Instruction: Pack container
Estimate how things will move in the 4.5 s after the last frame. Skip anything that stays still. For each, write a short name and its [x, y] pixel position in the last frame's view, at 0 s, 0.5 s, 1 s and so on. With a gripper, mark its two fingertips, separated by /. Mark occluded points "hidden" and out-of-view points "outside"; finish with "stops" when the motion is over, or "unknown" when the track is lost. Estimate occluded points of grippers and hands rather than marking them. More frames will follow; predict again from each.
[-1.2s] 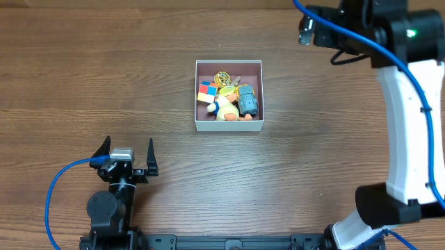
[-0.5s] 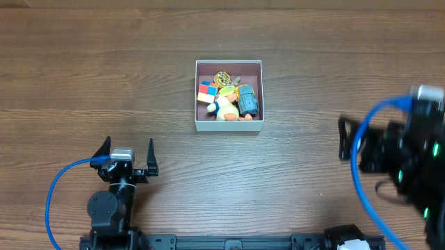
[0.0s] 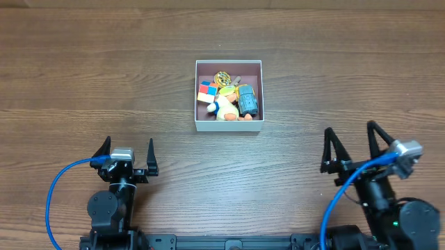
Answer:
robot's right gripper: [329, 129]/[368, 122] [316, 129]/[353, 120] [319, 134]/[355, 126] [313, 135]/[347, 130] [308, 138]/[340, 135] stops

